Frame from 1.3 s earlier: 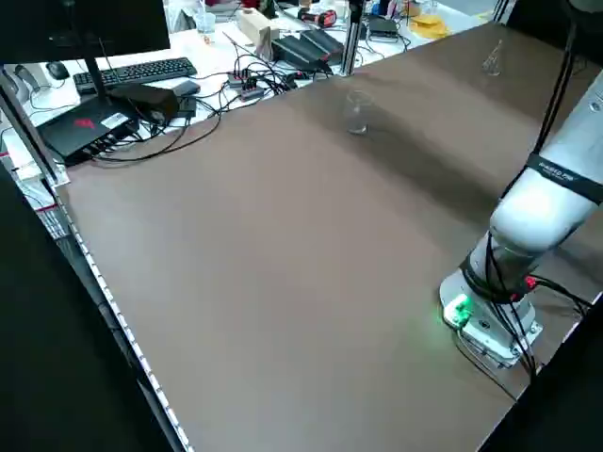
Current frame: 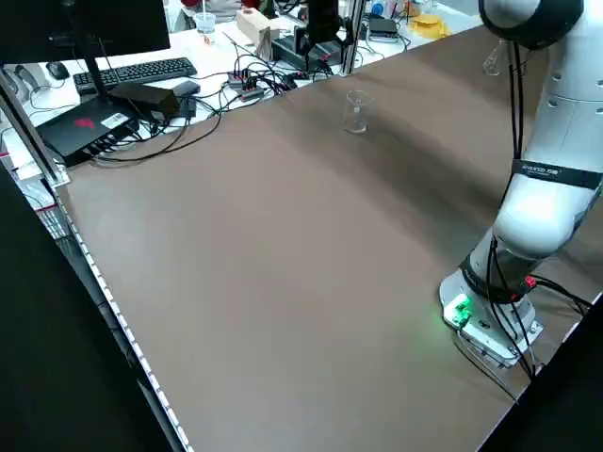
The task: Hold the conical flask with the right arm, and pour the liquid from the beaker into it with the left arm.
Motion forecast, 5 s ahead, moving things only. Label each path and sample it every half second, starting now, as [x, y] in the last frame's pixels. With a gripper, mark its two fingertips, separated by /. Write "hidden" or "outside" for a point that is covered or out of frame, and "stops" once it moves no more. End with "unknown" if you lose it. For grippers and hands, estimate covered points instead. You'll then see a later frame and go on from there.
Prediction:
robot's left gripper: [340, 62]/[308, 67] [320, 80]/[290, 85] [321, 95]/[296, 98] [324, 107]/[302, 102] [341, 120]/[321, 115] [348, 122]/[329, 114] [357, 125]/[338, 115] [356, 116]/[337, 106] [360, 120]/[341, 110] [365, 118]/[346, 109] [369, 115]/[350, 106]

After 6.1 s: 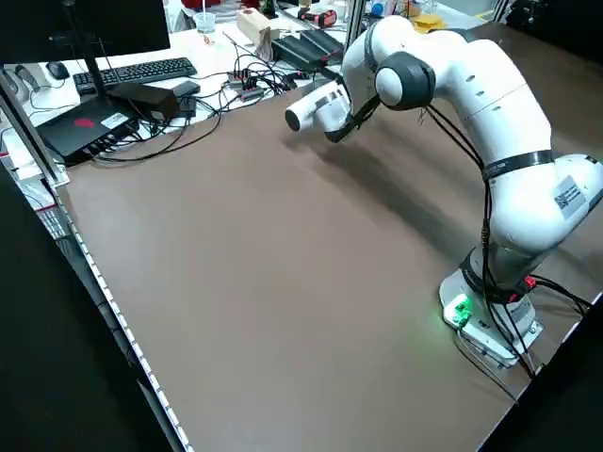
clear conical flask: [493, 60] hidden hidden hidden hidden hidden hidden hidden [467, 65] [457, 71] [444, 79]
robot's left gripper: [368, 91]/[349, 81] [375, 75]/[355, 67] [381, 68]/[361, 62] [394, 60]/[374, 53] [402, 57]/[382, 50] [406, 58]/[386, 51] [409, 57]/[390, 49] [412, 56]/[393, 48] [422, 55]/[403, 44] [428, 58]/[410, 46] [433, 55]/[416, 42]
robot's right gripper: [509, 19]/[525, 25] [504, 41]/[519, 47] [501, 41]/[516, 48] [499, 43]/[513, 50] [500, 44]/[510, 49] [500, 46]/[507, 50] [499, 43]/[506, 46] [489, 41]/[497, 45] [474, 43]/[481, 47] [460, 48]/[467, 51] [446, 59]/[452, 63]

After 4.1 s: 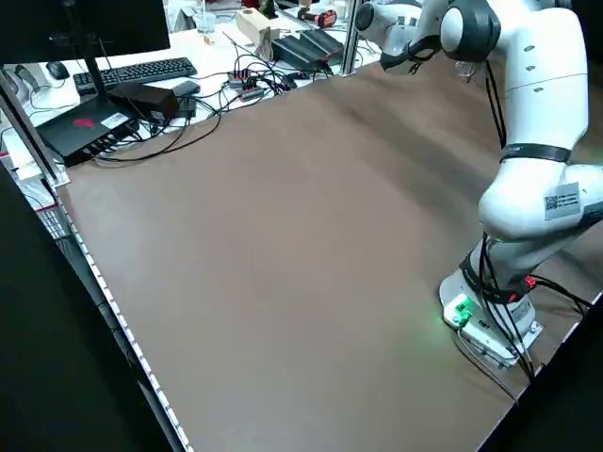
clear conical flask: [467, 65] [455, 72] [443, 80] [441, 84] [440, 88] [437, 92] [435, 96] [432, 94] stops
robot's left gripper: [423, 55]/[404, 44] [429, 57]/[411, 45] [433, 56]/[416, 43] [428, 63]/[411, 50] [429, 63]/[411, 51] [424, 67]/[407, 55] [421, 69]/[405, 56] stops
robot's right gripper: [471, 43]/[479, 47] [458, 49]/[465, 53] [445, 59]/[451, 63] [445, 60]/[451, 64] [441, 71]/[447, 76] [440, 74]/[446, 79] [436, 75]/[442, 80] [434, 72]/[439, 76] stops

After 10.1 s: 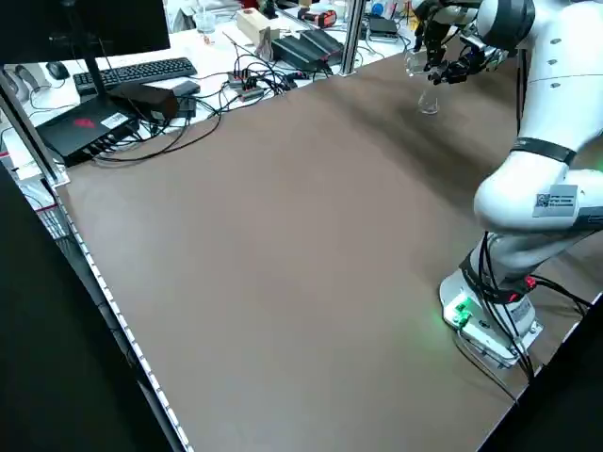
clear glass beaker: [425, 62] [425, 62] [425, 62] [425, 61] [424, 57] [423, 51] [422, 46] hidden hidden hidden hidden
robot's left gripper: [425, 70]/[416, 52] [425, 71]/[416, 53] [425, 70]/[415, 52] [425, 70]/[416, 52] [423, 69]/[410, 52] [436, 57]/[419, 45] [429, 49]/[410, 39] [410, 54]/[391, 46] [384, 77]/[365, 69] [373, 103]/[355, 92] [364, 122]/[347, 110]
robot's right gripper: [431, 77]/[436, 82] [431, 78]/[436, 82] [431, 78]/[436, 82] [431, 78]/[436, 82] [431, 77]/[436, 82] [430, 77]/[436, 81] [430, 77]/[435, 81] [431, 67]/[435, 71] [439, 61]/[442, 65] [449, 56]/[453, 61] [461, 56]/[465, 61]

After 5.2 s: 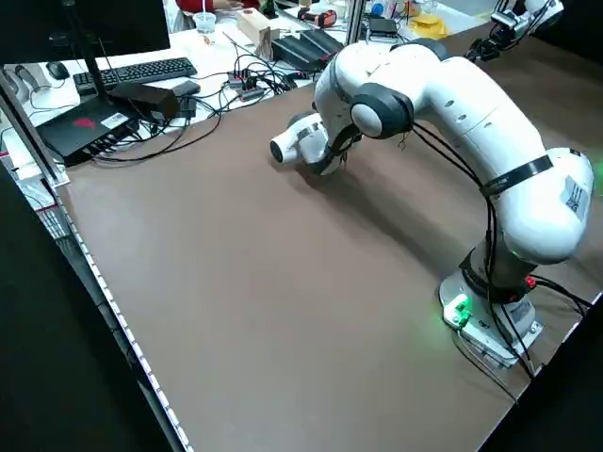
clear conical flask: hidden [491, 57] [502, 65] stops
robot's left gripper: [363, 127]/[345, 116] [357, 130]/[339, 119] [344, 133]/[326, 121] [328, 111]/[307, 108] [335, 87]/[308, 92] [341, 73]/[311, 78] [361, 52]/[330, 58] [372, 29]/[342, 32] [373, 24]/[345, 29] [375, 26]/[349, 31] [378, 21]/[352, 26]
robot's right gripper: [467, 57]/[472, 61] [492, 43]/[499, 46] [508, 47]/[515, 51] [508, 52]/[515, 55] [506, 47]/[521, 54] [513, 38]/[529, 47] [515, 19]/[533, 22] [516, 5]/[532, 4] [514, 4]/[524, 3] outside outside

